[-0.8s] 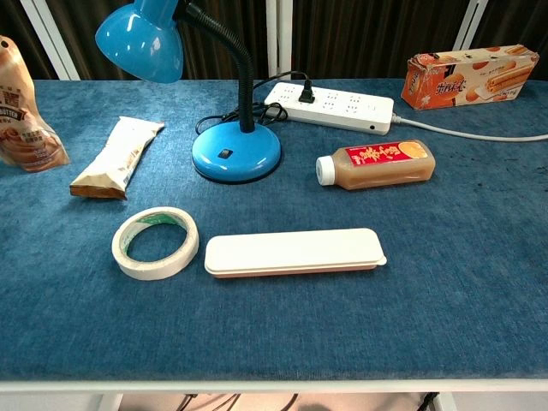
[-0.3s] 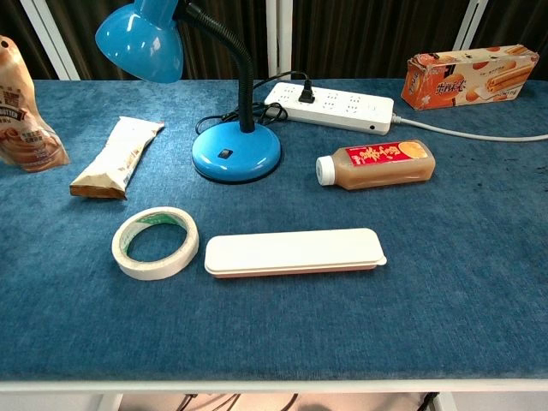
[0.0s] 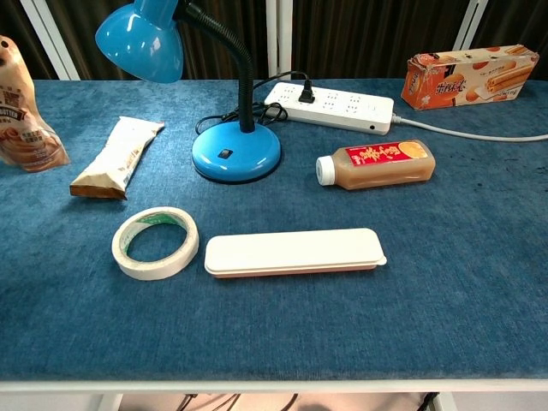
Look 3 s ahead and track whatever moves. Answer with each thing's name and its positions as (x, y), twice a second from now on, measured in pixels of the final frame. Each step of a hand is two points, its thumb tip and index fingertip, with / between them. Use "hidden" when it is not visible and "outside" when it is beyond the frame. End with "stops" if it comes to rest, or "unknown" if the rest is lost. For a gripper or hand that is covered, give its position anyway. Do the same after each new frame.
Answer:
five-fingered robot hand: outside (134, 193)/(188, 100) (168, 197)/(209, 126) (185, 203)/(220, 148) (193, 199)/(226, 154) (186, 195)/(220, 147) (178, 192)/(213, 140)

